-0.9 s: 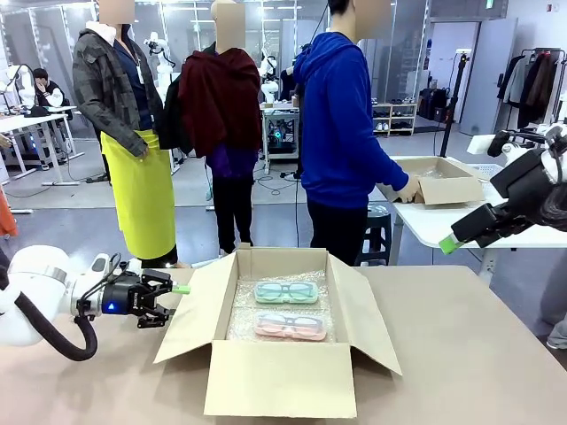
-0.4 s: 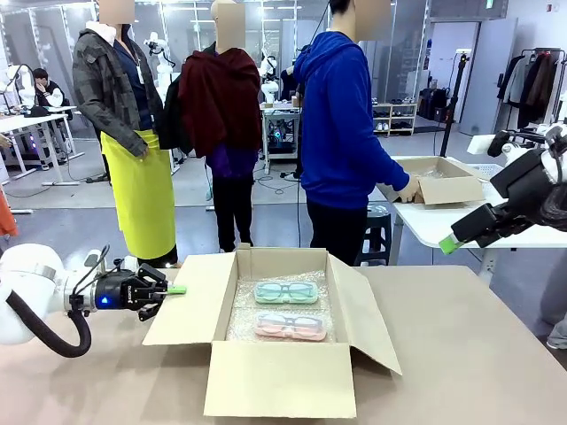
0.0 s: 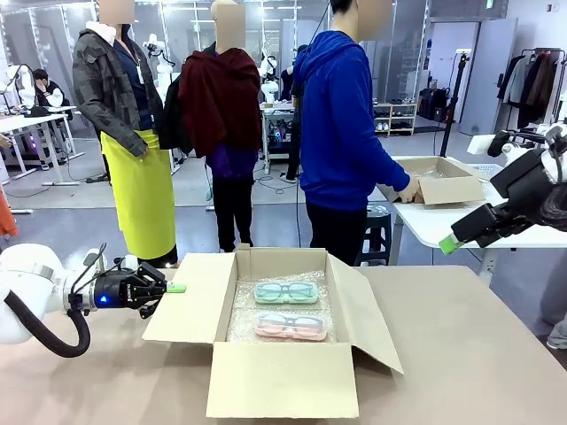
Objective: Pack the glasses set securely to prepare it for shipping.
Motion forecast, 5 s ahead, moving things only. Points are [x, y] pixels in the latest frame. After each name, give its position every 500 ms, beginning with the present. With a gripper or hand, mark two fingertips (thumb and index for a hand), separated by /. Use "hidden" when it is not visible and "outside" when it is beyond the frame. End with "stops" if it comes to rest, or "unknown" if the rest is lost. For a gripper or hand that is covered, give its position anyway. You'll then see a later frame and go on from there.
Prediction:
cardboard box with glasses cases: [281, 321] [281, 321] [249, 316] [192, 315] [135, 314] [101, 314] stops
green glasses case: [286, 292] [286, 292] [260, 287] [210, 287] [160, 286] [129, 286] stops
pink glasses case: [291, 327] [291, 327] [260, 321] [204, 320] [149, 319] [116, 319] stops
cardboard box with only bubble wrap: [431, 181] [431, 181] [431, 181] [426, 181] [422, 181] [411, 180] [391, 177] [371, 174] [348, 191] [322, 235] [295, 280]
hand on the left: [420, 181]/[422, 198] [420, 181]/[422, 198] [420, 181]/[422, 198] [416, 180]/[416, 197] [412, 180]/[411, 196] [396, 179]/[395, 194] [364, 176]/[362, 193] [332, 173]/[330, 192] [303, 180]/[300, 198] [277, 202]/[271, 215] [252, 223]/[243, 232]
hand on the right: outside outside outside outside outside outside outside outside [375, 160]/[382, 159] [352, 190]/[362, 191] [329, 221]/[342, 222]
robot's left gripper: [185, 291]/[185, 292] [185, 291]/[185, 292] [162, 277]/[162, 278] [94, 277]/[94, 277] [29, 284]/[29, 284] [0, 285]/[0, 286] [1, 285]/[1, 286] outside/[1, 298] outside outside [44, 216]/[52, 208]

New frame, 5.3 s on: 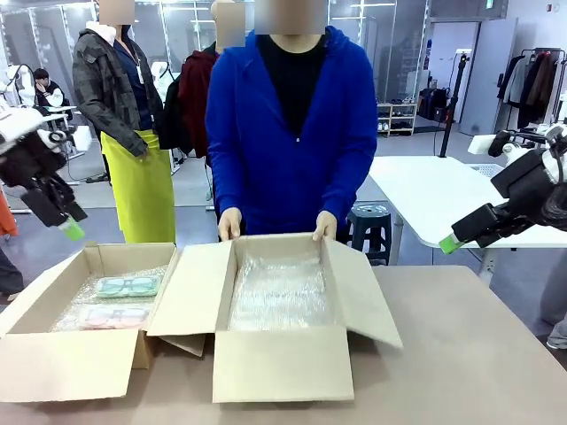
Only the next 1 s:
hand on the left: [237, 236]/[226, 242] [234, 241]/[222, 248] [232, 245]/[219, 252]

